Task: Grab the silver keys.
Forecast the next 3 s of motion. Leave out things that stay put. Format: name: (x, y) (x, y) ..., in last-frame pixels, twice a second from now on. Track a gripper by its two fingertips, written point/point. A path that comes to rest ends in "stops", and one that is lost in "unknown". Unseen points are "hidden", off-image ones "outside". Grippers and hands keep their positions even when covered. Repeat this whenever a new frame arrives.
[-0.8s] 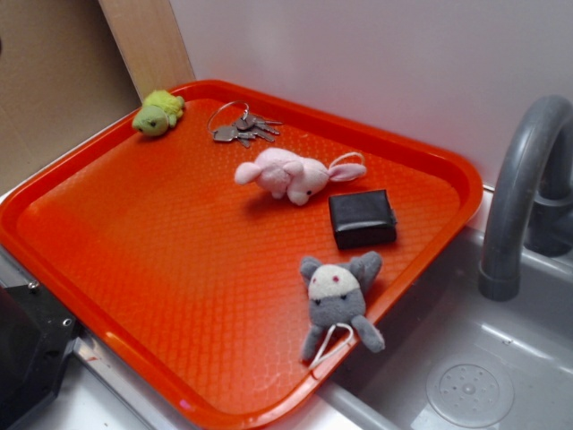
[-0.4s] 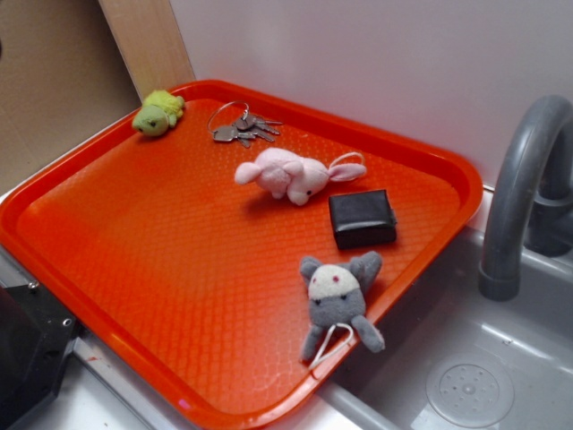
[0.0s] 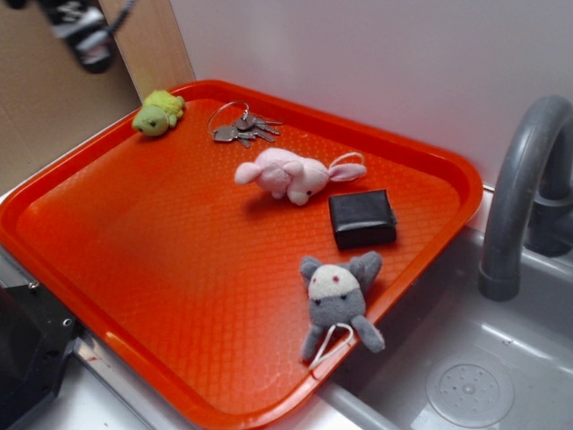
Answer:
silver keys on a ring: (244, 128) (244, 128) (244, 128) (244, 128) (178, 107) (81, 99) (38, 101)
robot's right gripper: (77, 20)/(107, 52) (152, 62)/(181, 86) (208, 98)/(234, 123) (228, 111)/(244, 128) (199, 96)/(208, 103) (85, 15)/(97, 17) (58, 51)/(74, 48)

